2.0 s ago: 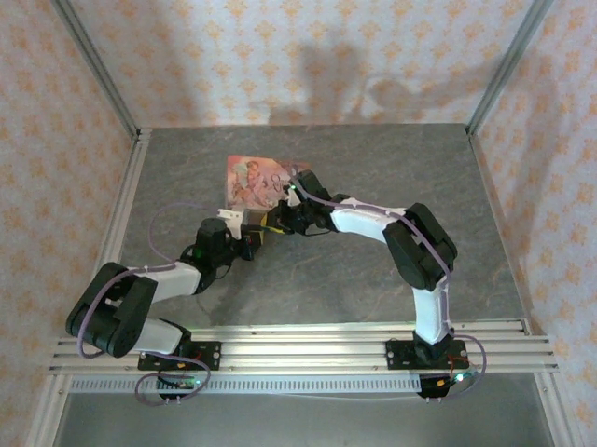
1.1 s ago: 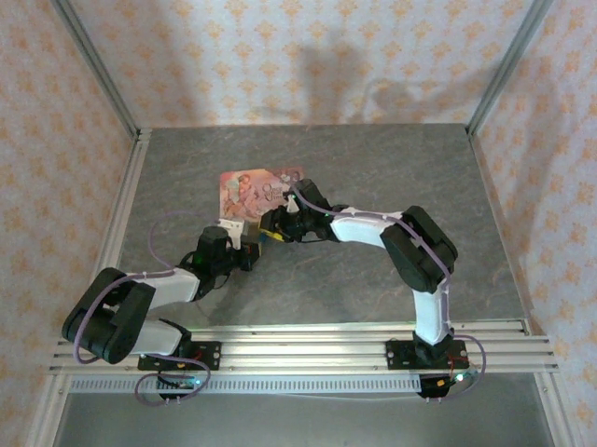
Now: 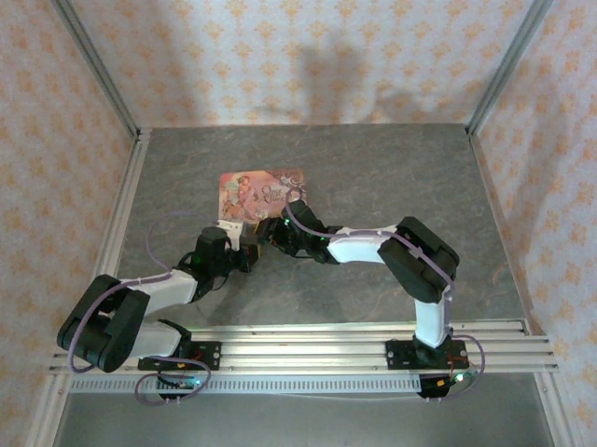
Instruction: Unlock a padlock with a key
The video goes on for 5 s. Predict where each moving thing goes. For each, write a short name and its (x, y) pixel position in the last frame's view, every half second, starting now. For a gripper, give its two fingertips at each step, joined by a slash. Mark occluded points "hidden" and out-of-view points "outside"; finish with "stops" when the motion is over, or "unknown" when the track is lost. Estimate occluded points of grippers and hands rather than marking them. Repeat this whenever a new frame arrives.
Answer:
robot's right gripper: (254, 236)/(266, 240) (253, 237)/(265, 241) (253, 239)/(266, 242) (254, 239)/(265, 242) (259, 240)/(259, 240) (261, 242)/(261, 242) (267, 245)/(271, 246) (267, 246)/(278, 249) (269, 246)/(279, 249) (263, 240)/(276, 246) (259, 239)/(272, 244)

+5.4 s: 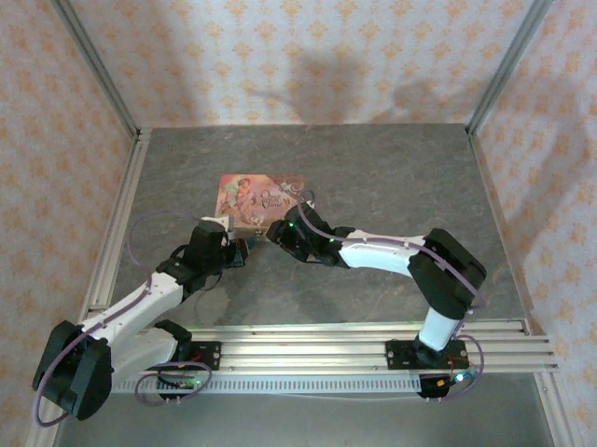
small metal key: (244, 248) (243, 248) (242, 244) (243, 246) (244, 247) (245, 250) (246, 254) (254, 256) (262, 254) stops
robot's left gripper: (246, 246)/(246, 246) (244, 246)/(245, 246) (243, 242)/(244, 242) (235, 239)/(235, 239) (235, 231)/(236, 231) (245, 249)/(245, 249) (245, 247)/(254, 246) (253, 245)/(265, 247) (263, 248)/(275, 251) stops
robot's right gripper: (267, 238)/(280, 243) (271, 242)/(284, 246) (278, 245)/(293, 248) (305, 208)/(321, 211) (300, 203)/(316, 205) (301, 245)/(316, 248) (285, 251)/(298, 256) (284, 252)/(298, 256) (293, 242)/(307, 246) (283, 255)/(297, 257) (275, 259)/(289, 261)

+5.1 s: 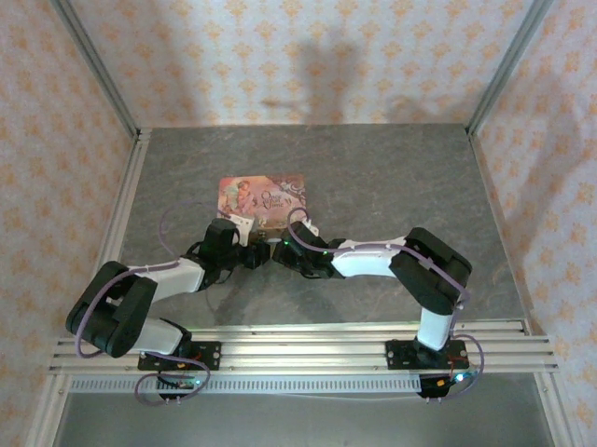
robot's left gripper: (261, 245)/(272, 248) (252, 236)/(263, 239) (257, 241)/(268, 244) (268, 238)/(275, 241) (263, 237)/(273, 239) (272, 239)/(277, 240) (269, 241)/(271, 241) (262, 248)/(263, 249) (258, 250)/(262, 250) (243, 240)/(256, 241) (225, 232)/(238, 230)
robot's right gripper: (275, 258)/(288, 260) (277, 255)/(290, 258) (281, 253)/(293, 256) (286, 252)/(298, 255) (286, 252)/(298, 255) (286, 252)/(297, 255) (286, 252)/(298, 255) (292, 247)/(304, 250) (290, 241)/(302, 242) (279, 256)/(291, 257) (252, 256)/(263, 254)

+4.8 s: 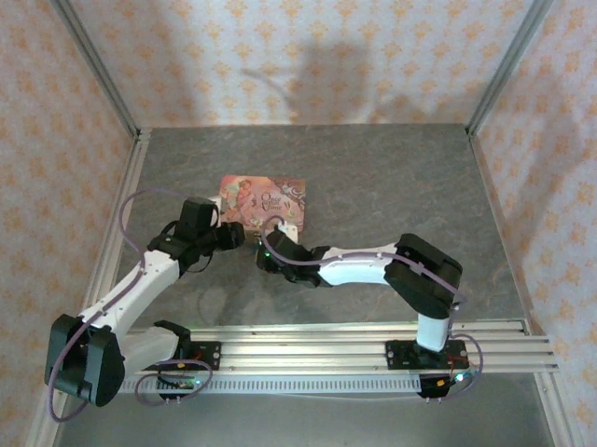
pink illustrated box: (261, 210) (260, 210) (260, 210) (262, 210) (264, 211) (267, 213) (270, 214) (274, 214) stops
small teal padlock: (258, 245) (254, 245) (251, 244) (256, 246) (260, 248) (267, 250) (275, 251) (283, 252) (292, 250) stops
small metal key: (258, 254) (252, 254) (247, 252) (252, 254) (257, 256) (265, 258) (273, 260) (283, 260) (292, 259) stops
robot's left gripper: (230, 233)/(243, 231) (222, 232)/(234, 229) (219, 228)/(231, 225) (217, 229)/(230, 226) (216, 231)/(229, 228) (216, 233)/(228, 230) (219, 234)/(230, 232) stops
robot's right gripper: (259, 259)/(271, 258) (255, 254)/(266, 252) (250, 255)/(261, 252) (248, 255)/(259, 252) (259, 254)/(259, 254) (264, 255)/(264, 255) (272, 256)/(272, 256) (288, 254)/(288, 254) (298, 250)/(298, 250) (296, 256)/(296, 256) (296, 256)/(296, 256)

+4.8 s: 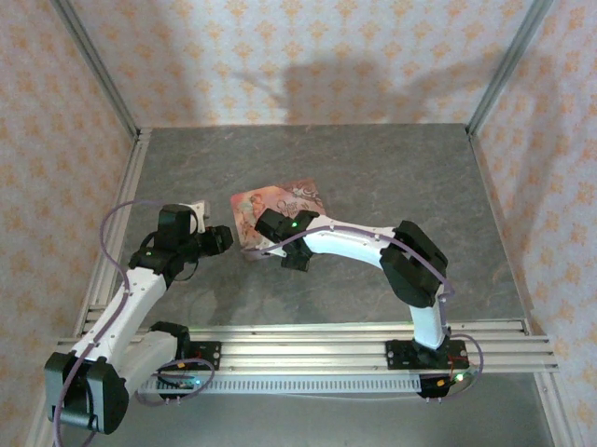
pink illustrated box: (279, 219) (277, 214) (274, 210) stops
small teal padlock: (294, 255) (289, 252) (285, 249) (284, 252) (292, 260) (302, 268) (314, 272) (328, 257) (339, 245) stops
small metal key: (296, 264) (292, 260) (288, 258) (287, 261) (294, 268) (303, 276) (313, 280) (326, 266) (338, 254) stops
robot's left gripper: (221, 236)/(232, 234) (221, 239)/(232, 237) (217, 243)/(228, 240) (216, 243)/(227, 240) (213, 244)/(225, 241) (205, 237)/(225, 233) (210, 241)/(239, 234) (216, 245)/(246, 239) (209, 247)/(240, 242) (185, 210)/(220, 209) (174, 221)/(208, 219)
robot's right gripper: (295, 257)/(295, 257) (291, 251)/(291, 251) (283, 243)/(283, 243) (277, 245)/(277, 245) (272, 244)/(272, 244) (281, 245)/(281, 245) (309, 267)/(309, 267) (331, 251)/(331, 251) (333, 237)/(355, 235) (393, 214)/(430, 214) (415, 217)/(449, 223)

